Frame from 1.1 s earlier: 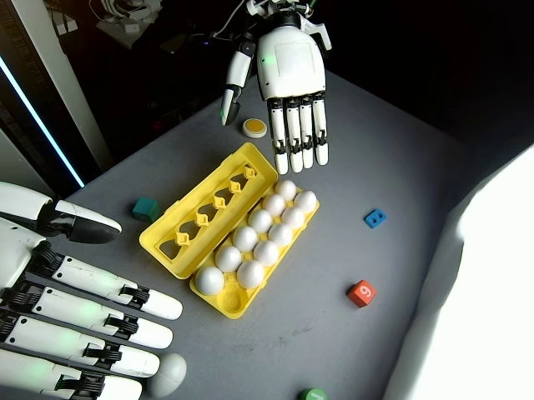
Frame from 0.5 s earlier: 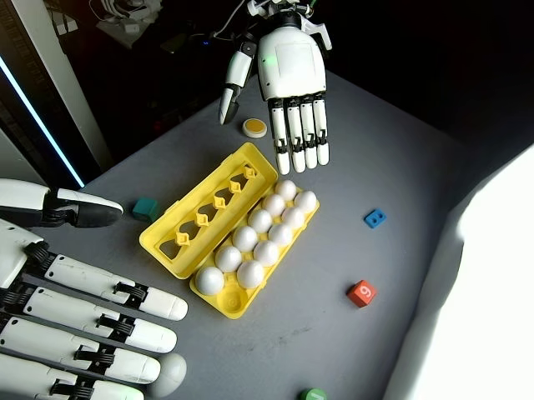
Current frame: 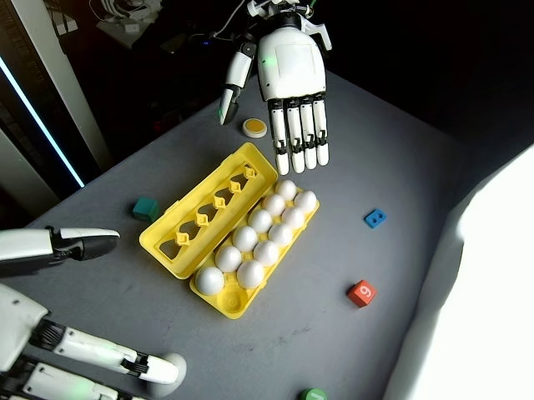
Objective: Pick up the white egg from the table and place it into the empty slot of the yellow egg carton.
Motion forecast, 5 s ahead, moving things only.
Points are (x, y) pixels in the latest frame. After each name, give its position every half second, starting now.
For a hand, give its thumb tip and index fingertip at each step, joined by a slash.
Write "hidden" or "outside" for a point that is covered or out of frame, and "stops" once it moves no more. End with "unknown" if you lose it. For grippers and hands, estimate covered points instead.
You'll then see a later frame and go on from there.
left robot hand: (118, 238)/(177, 373) (133, 299)/(174, 394) (148, 332)/(183, 398) (156, 342)/(180, 398) (167, 342)/(180, 398) (166, 354)/(175, 398) (163, 363)/(172, 398) (161, 362)/(172, 398) (180, 330)/(203, 362) (203, 298)/(236, 325) (219, 281)/(253, 304)

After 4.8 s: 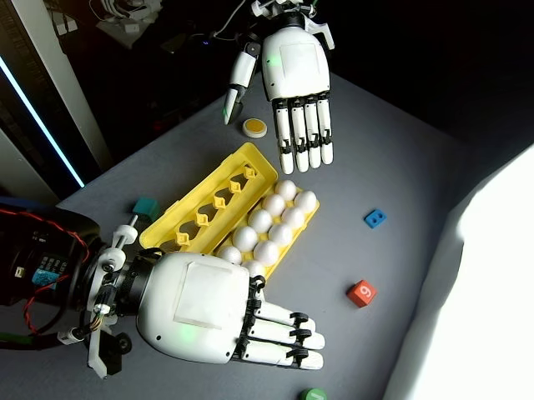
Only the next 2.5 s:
left robot hand: (219, 282)/(253, 306) (220, 278)/(254, 301) (220, 279)/(254, 298) (218, 275)/(266, 293) (206, 268)/(260, 294) (155, 263)/(201, 319)

